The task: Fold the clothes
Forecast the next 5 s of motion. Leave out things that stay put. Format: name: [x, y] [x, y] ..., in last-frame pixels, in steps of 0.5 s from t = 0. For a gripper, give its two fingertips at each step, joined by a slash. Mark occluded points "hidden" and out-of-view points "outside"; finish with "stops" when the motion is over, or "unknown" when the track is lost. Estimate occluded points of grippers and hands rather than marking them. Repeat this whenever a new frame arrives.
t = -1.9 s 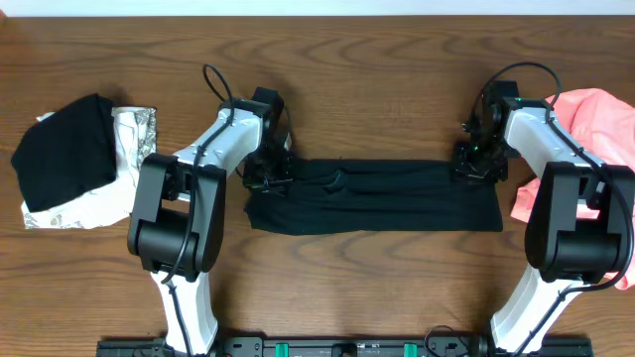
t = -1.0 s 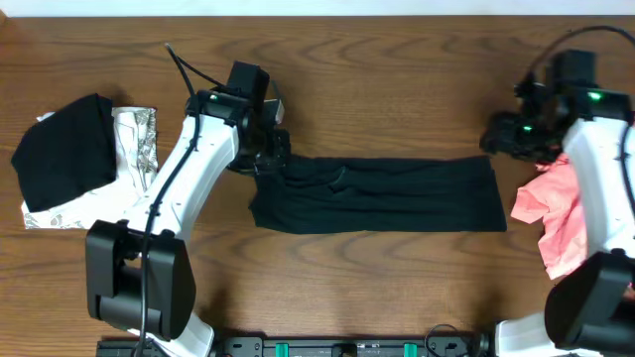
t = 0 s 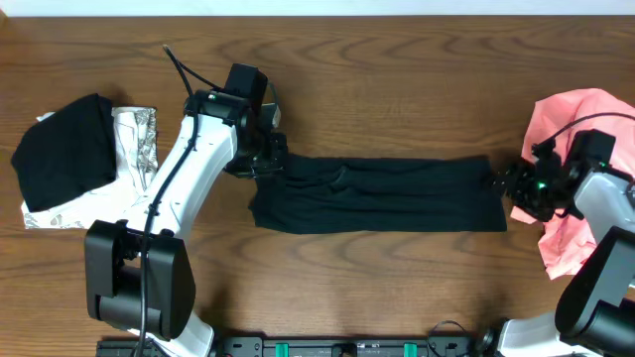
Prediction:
black garment: [377, 194] [377, 194] [377, 194] [377, 194] [377, 194] [377, 194] [393, 192] [433, 181] [414, 184] [399, 186] [386, 189]
robot's left gripper: [276, 169]/[277, 169] [275, 171]/[277, 171] [275, 171]/[276, 171] [275, 173]/[276, 173] [275, 173]/[276, 173] [274, 173]/[276, 173] [274, 174]/[276, 173] [274, 173]/[276, 173] [268, 169]/[277, 169] [244, 165]/[262, 164] [237, 164]/[256, 163]
robot's right gripper: [484, 185]/[513, 202] [480, 190]/[509, 206] [480, 190]/[507, 206] [469, 186]/[496, 200] [474, 190]/[489, 199] [480, 196]/[480, 196] [503, 180]/[503, 180] [543, 152]/[543, 152] [500, 139]/[500, 139] [422, 134]/[422, 134] [374, 147]/[374, 147]

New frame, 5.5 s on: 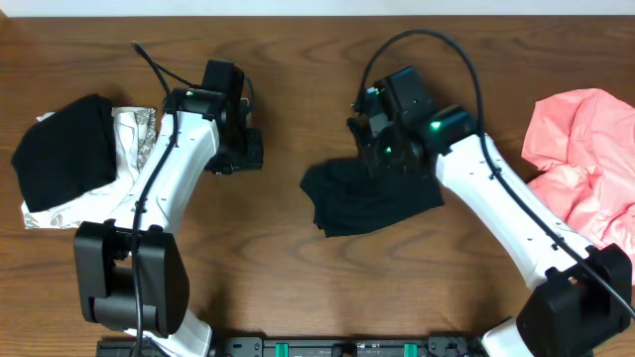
black garment: [373, 192] [364, 195] [355, 199] [349, 203] stops
robot's left gripper: [237, 164]/[256, 163] [237, 164]/[256, 163] [237, 164]/[256, 163] [237, 164]/[256, 163] [237, 164]/[256, 163] [263, 158]/[282, 156] [307, 149]/[326, 151] [308, 162]/[326, 164] [309, 180]/[326, 178] [310, 181]/[327, 178] [302, 174]/[324, 172]
robot's right gripper: [364, 153]/[364, 153] [340, 176]/[340, 176] [321, 190]/[321, 189] [308, 213]/[325, 197] [311, 207]/[331, 186] [345, 182]/[370, 170] [357, 207]/[379, 198] [356, 207]/[379, 198] [357, 206]/[380, 197] [362, 218]/[386, 211] [359, 216]/[385, 209]

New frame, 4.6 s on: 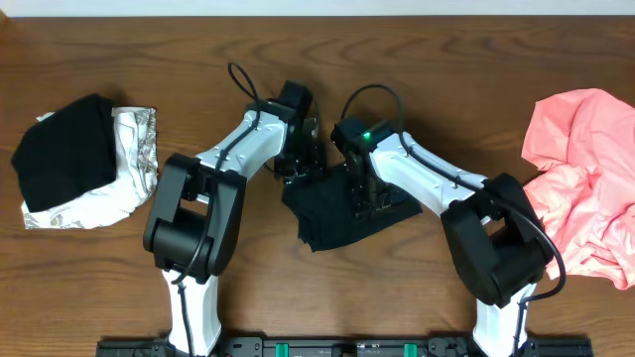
black garment: [348, 204] [348, 204] [348, 204] [348, 204] [342, 201] [330, 196] [316, 192] [311, 190] [312, 189] [312, 190] [319, 199]
robot's left gripper: [310, 180]/[327, 178] [297, 164]/[319, 161] [305, 167]/[321, 163] [310, 190]/[325, 185] [302, 185]/[318, 182] [295, 182]/[313, 179] [271, 179]/[306, 175] [253, 142]/[299, 147] [268, 134]/[302, 159] [285, 160]/[308, 185] [299, 193]/[302, 195]
robot's right gripper: [361, 218]/[386, 210] [359, 216]/[385, 209] [361, 213]/[387, 208] [361, 214]/[387, 208] [361, 214]/[387, 208] [361, 214]/[387, 208] [361, 213]/[386, 208] [363, 193]/[391, 188] stops

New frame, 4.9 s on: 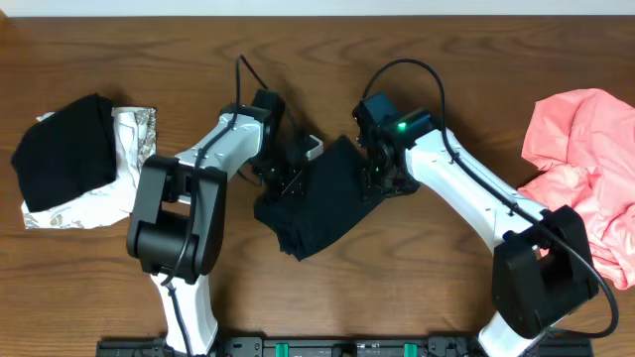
black garment: [319, 199] [319, 199] [281, 172] [222, 132] [169, 98] [132, 94] [105, 111] [80, 131] [66, 145] [63, 153] [62, 156]
robot's left gripper: [297, 190]/[303, 195] [299, 194]/[300, 194] [257, 165]/[258, 165] [203, 120]/[204, 121] [139, 75]/[141, 75] [93, 81]/[95, 82] [83, 95]/[85, 95] [43, 127]/[44, 126] [36, 145]/[37, 144] outside/[29, 148] outside/[26, 142]
robot's right gripper: [361, 196]/[388, 192] [371, 198]/[398, 194] [374, 196]/[401, 193] stops

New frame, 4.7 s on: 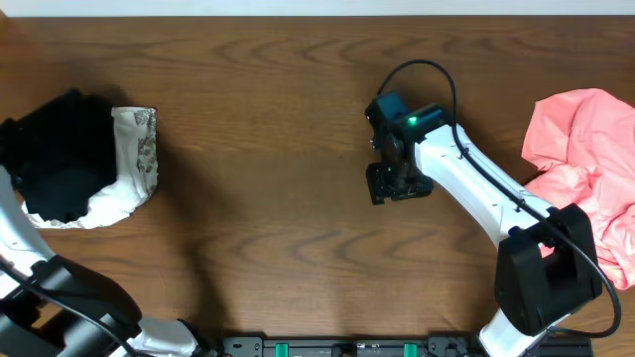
robot's left gripper: outside/[25, 149] [14, 164]/[42, 133] [72, 181]/[107, 149] [46, 201]/[92, 166] [84, 232]/[114, 189] [88, 205]/[114, 161] [75, 227]/[97, 176] [92, 222]/[93, 173] [104, 202]/[104, 160] [100, 202]/[101, 157] [88, 207]/[95, 162]

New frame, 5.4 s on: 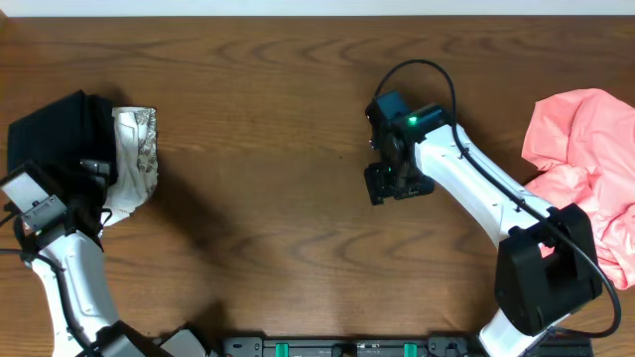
robot's left gripper: [89, 208]/[96, 163] [85, 198]/[90, 170] [87, 195]/[91, 171] [86, 193]/[91, 170] [89, 183]/[90, 182] [93, 188]/[93, 187] [101, 199]/[101, 198] [63, 152]/[65, 148] [64, 130]/[66, 127] [69, 127]/[71, 125] [73, 127]/[75, 125]
robot's right gripper: [375, 199]/[406, 194] [375, 199]/[406, 193] [375, 199]/[406, 193] [375, 199]/[406, 193] [375, 199]/[406, 193] [375, 199]/[406, 193] [375, 199]/[406, 193] [362, 178]/[389, 170] [354, 160]/[381, 151] [356, 164]/[383, 154] [359, 169]/[385, 159]

